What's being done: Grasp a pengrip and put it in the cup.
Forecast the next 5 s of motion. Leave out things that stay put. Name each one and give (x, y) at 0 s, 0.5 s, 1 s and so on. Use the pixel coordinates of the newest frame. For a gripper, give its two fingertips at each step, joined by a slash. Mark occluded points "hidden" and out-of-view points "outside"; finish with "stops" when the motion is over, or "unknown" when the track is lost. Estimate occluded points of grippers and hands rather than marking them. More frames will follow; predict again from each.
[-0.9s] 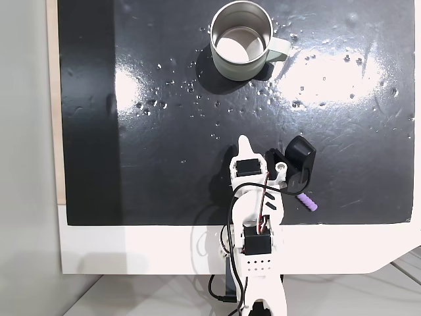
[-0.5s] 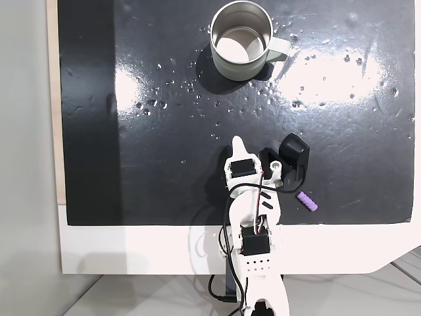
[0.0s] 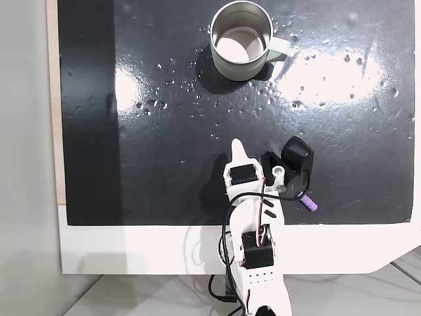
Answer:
purple pen grip: (307, 201) hidden hidden hidden (307, 201) (307, 201) (306, 203) (305, 205) (303, 208) (303, 198) (303, 157)
gripper: (239, 141)/(239, 141) (268, 151)/(268, 151) (318, 150)/(318, 150) (320, 193)/(320, 193) (323, 200)/(325, 195) (315, 204)/(326, 180) (306, 211)/(316, 188) (302, 212)/(310, 193) (303, 213)/(304, 209) (304, 204)/(305, 203) (305, 158)/(305, 158)

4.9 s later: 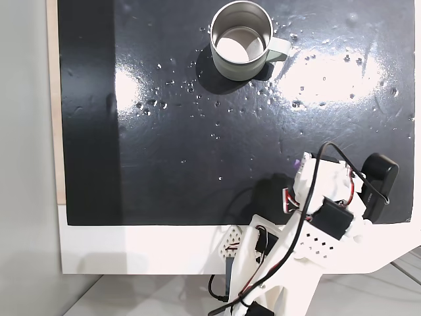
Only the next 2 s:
purple pen grip: (309, 167) (280, 114) (257, 66) (249, 39) (239, 36)
gripper: (308, 169)/(308, 168) (277, 113)/(277, 113) (254, 66)/(255, 65) (243, 40)/(243, 39) (235, 37)/(235, 35)

